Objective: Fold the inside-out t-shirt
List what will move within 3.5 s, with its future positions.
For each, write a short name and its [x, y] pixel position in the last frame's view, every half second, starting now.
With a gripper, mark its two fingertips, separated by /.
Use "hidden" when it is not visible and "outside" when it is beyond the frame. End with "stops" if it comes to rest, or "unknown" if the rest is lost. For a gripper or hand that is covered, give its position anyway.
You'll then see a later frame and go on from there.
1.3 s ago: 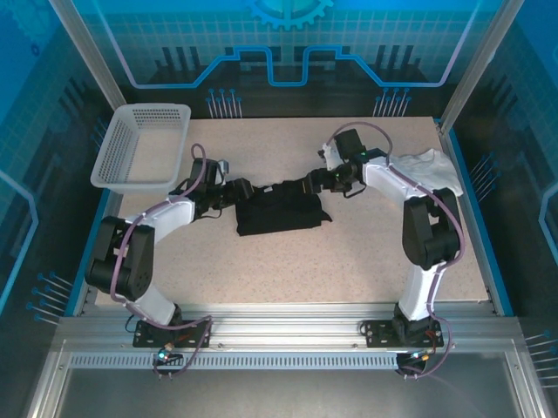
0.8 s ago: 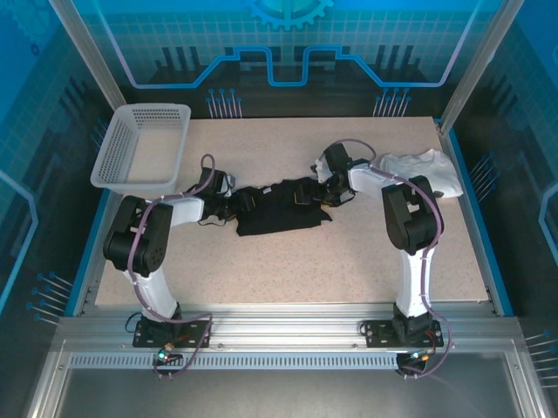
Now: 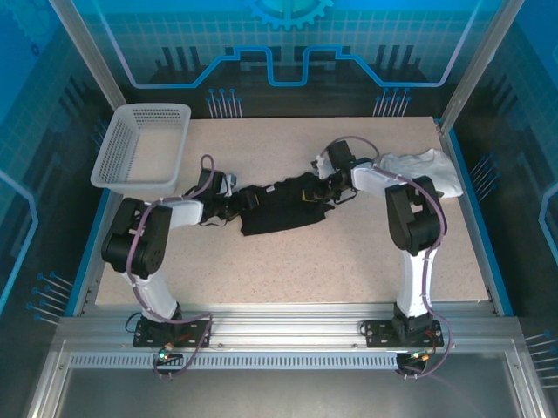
folded black t-shirt: [283, 205] [361, 171] [407, 162] [424, 179] [430, 179] stops
robot's left gripper: [244, 210]/[256, 204] [236, 195]/[249, 188] [236, 198]/[249, 191] [237, 201]/[250, 194] [209, 194]/[231, 187] [176, 210]/[206, 205] [181, 198]/[211, 198] [179, 196]/[208, 194]
robot's right gripper: [305, 198]/[306, 198] [366, 157]/[368, 156] [421, 142]/[423, 141] [432, 162]/[450, 160] [385, 159]/[421, 153] [369, 219]/[401, 216] [367, 201]/[398, 199] [364, 196]/[394, 194]

